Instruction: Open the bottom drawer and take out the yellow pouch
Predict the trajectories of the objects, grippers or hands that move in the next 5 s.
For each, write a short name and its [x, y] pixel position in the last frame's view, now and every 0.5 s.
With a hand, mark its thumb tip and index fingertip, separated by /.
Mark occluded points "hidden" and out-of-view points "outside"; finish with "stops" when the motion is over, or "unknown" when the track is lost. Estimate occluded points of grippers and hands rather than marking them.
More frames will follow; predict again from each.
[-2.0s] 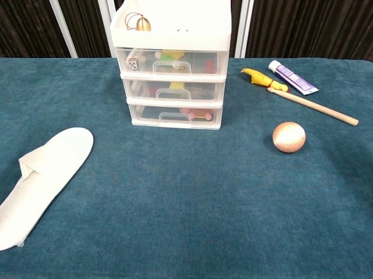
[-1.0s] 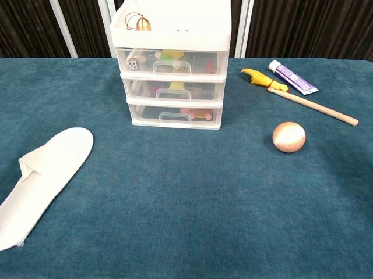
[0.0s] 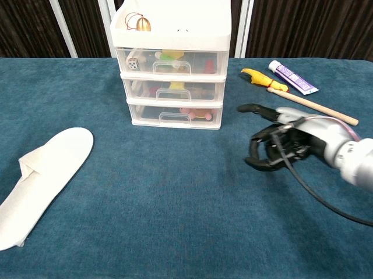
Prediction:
clear plastic drawer: [174, 87] [174, 87] [174, 87] [174, 87] [174, 87] [174, 87] [174, 87] [173, 87] [171, 87] [168, 89] [166, 92]
yellow pouch: [177, 88] [177, 88] [177, 88] [177, 88] [177, 88] [177, 88] [176, 88] [174, 88] [173, 88] [172, 89] [170, 92]
robot hand: [245, 160]/[237, 109] [195, 147]/[193, 106] [170, 139]/[171, 103] [163, 133]/[166, 99] [162, 131]/[165, 98] [158, 131]/[161, 99] [154, 131]/[158, 99] [151, 131]/[156, 98] [148, 131]/[153, 98] [146, 135]/[150, 101] [145, 141]/[146, 106]

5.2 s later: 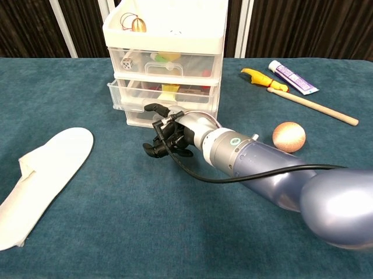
clear plastic drawer: [164, 94] [163, 96] [162, 98] [162, 98] [162, 98] [162, 99] [162, 100] [161, 103] [160, 108] [159, 112] [158, 114]
yellow pouch: [169, 94] [167, 96] [166, 99] [166, 99] [166, 99] [166, 100] [166, 103] [165, 106] [163, 111] [162, 115] [161, 116]
yellow toy chick: hidden [172, 83] [171, 84] [171, 84] [171, 84] [171, 84] hidden hidden [168, 91] [167, 93] [166, 95]
small red cup: [206, 81] [205, 83] [205, 85] [205, 85] hidden hidden hidden hidden hidden [203, 95] hidden
robot hand: [144, 145]/[145, 109] [142, 151]/[142, 114] [140, 161]/[138, 122] [142, 144]/[136, 102] [150, 124]/[143, 81] [159, 127]/[150, 88] [161, 133]/[150, 101] [160, 134]/[149, 107] [160, 138]/[147, 115] [160, 143]/[146, 120] [156, 140]/[143, 115]

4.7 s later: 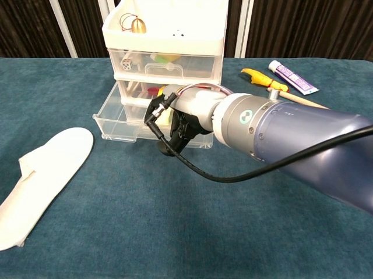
yellow pouch: [162, 116] [160, 117] [159, 117] [159, 117] [159, 117] [159, 117] [159, 117] [158, 117] [159, 118] [154, 112] [162, 91]
robot hand: [160, 145]/[146, 122] [152, 136]/[139, 109] [150, 111]/[133, 73] [152, 106]/[125, 70] [162, 114]/[129, 90] [169, 120]/[139, 102] [168, 122]/[143, 109] [164, 121]/[147, 114] [165, 122]/[151, 116] [160, 119]/[146, 110] [168, 98]/[154, 85]

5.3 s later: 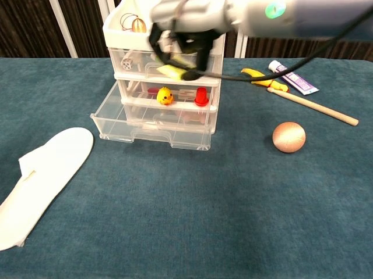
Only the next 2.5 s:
yellow pouch: [176, 70] [242, 103] [249, 137] [250, 156] stops
robot hand: [182, 77]/[166, 61] [249, 109]/[233, 98] [258, 138]/[233, 123] [287, 127]/[251, 98] [358, 70]/[319, 23] outside

